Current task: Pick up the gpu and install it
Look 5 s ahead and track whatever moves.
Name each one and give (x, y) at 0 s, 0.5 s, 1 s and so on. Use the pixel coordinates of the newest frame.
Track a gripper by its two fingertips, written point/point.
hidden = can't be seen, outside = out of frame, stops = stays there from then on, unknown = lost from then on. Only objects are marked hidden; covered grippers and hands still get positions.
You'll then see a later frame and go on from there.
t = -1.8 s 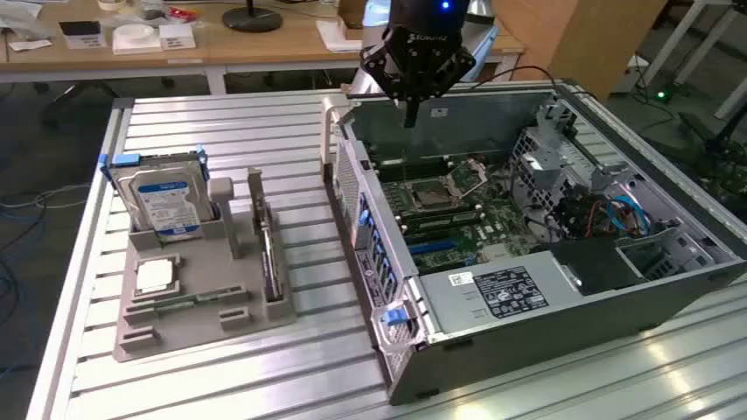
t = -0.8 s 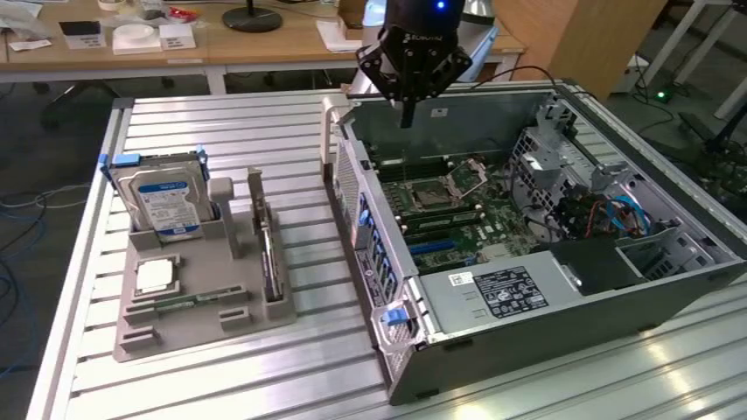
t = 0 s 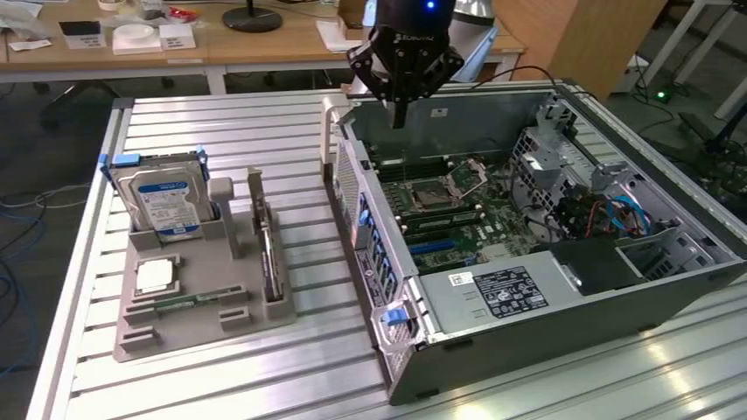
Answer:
gripper: (395, 124)/(395, 125) (388, 125)/(387, 125) (378, 126)/(377, 126) (365, 127)/(365, 127) (353, 128)/(352, 128) (338, 129)/(338, 129) (324, 130)/(323, 130) (310, 132)/(310, 132) (298, 133)/(298, 133) (286, 134)/(286, 134) (275, 135)/(274, 135)

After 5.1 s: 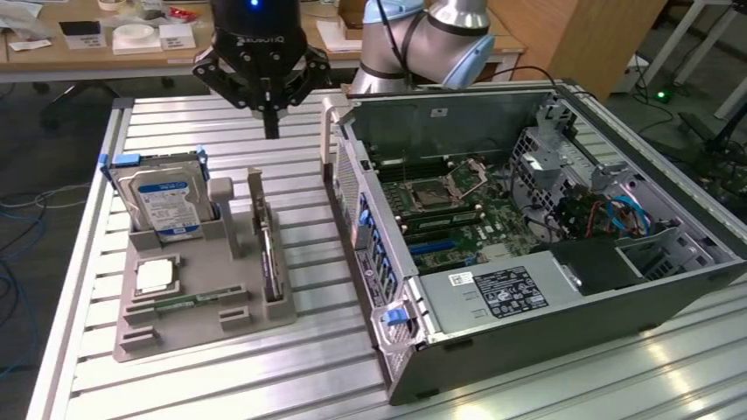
gripper: (273, 135)/(272, 135) (262, 136)/(262, 136) (250, 137)/(250, 137) (239, 138)/(239, 138) (239, 138)/(238, 138) (239, 138)/(238, 138) (239, 138)/(238, 138) (251, 137)/(227, 138) (259, 135)/(218, 137) (264, 134)/(212, 136) (264, 137)/(211, 141)

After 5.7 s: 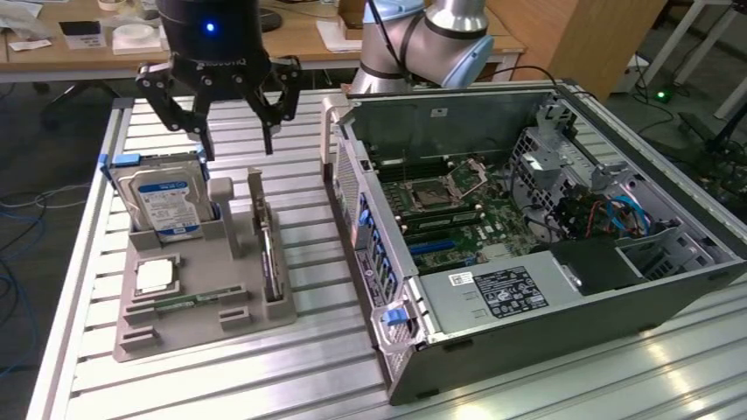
gripper: (266, 150)/(213, 155) (266, 159)/(215, 164) (268, 168)/(216, 174) (270, 174)/(219, 180) (271, 180)/(221, 187) (272, 188)/(222, 195) (273, 195)/(224, 204) (274, 202)/(225, 211) (274, 208)/(227, 217) (275, 213)/(228, 222) (276, 218)/(230, 227)

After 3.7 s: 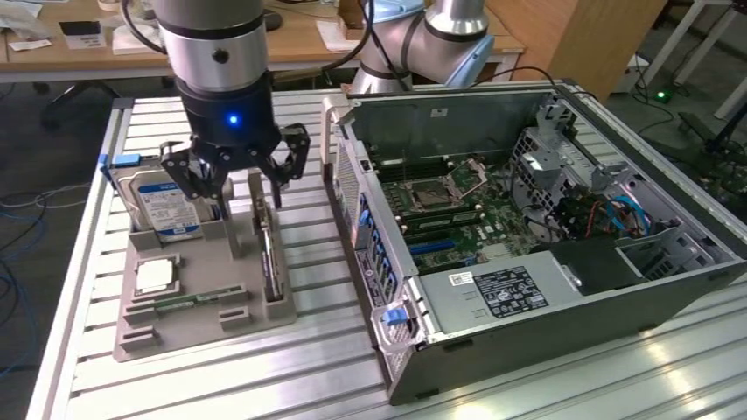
gripper: (274, 205)/(226, 214) (275, 210)/(228, 219) (275, 215)/(229, 224) (277, 219)/(231, 229) (278, 224)/(233, 233) (281, 228)/(236, 238) (282, 233)/(238, 243) (283, 238)/(240, 247) (284, 242)/(241, 251) (284, 246)/(242, 255) (285, 250)/(243, 259)

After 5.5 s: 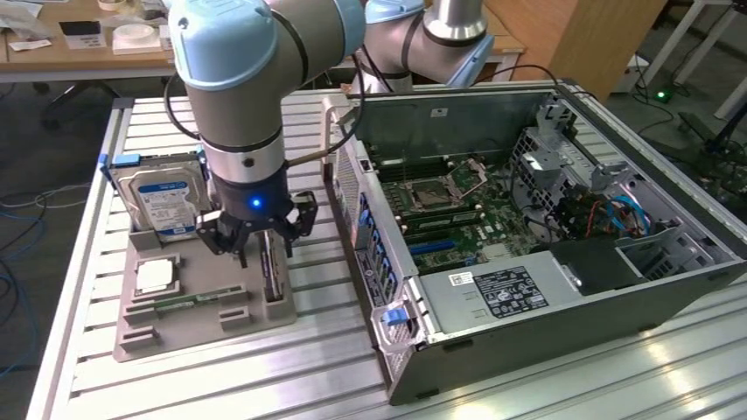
gripper: (286, 254)/(244, 263) (286, 255)/(245, 264) (286, 255)/(245, 264) (281, 257)/(250, 264) (279, 258)/(253, 264) (279, 260)/(254, 265) (279, 260)/(254, 266) (277, 261)/(257, 266) stops

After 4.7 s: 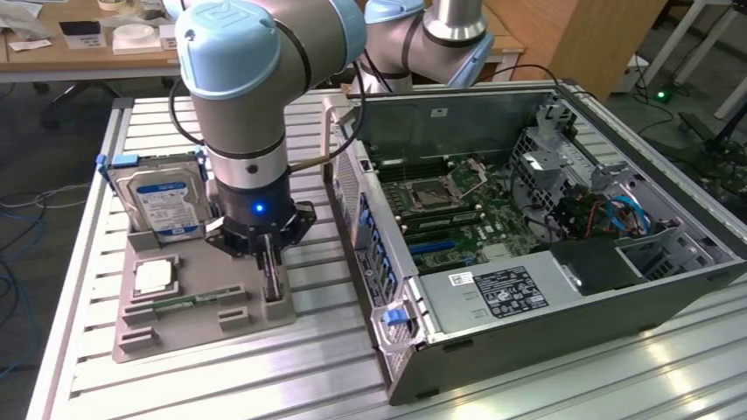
graphics card: (266, 241) (265, 236) (264, 231) (264, 226) (263, 220) (262, 216) (261, 211) (260, 206) (259, 202) (258, 196) (257, 190)
gripper: (275, 262)/(261, 265) (275, 262)/(261, 265) (275, 260)/(261, 263) (274, 251)/(259, 254) (272, 241)/(257, 244) (272, 235)/(257, 238) (272, 235)/(257, 238) (271, 234)/(256, 237) (270, 223)/(255, 226) (269, 215)/(253, 218) (266, 215)/(249, 218)

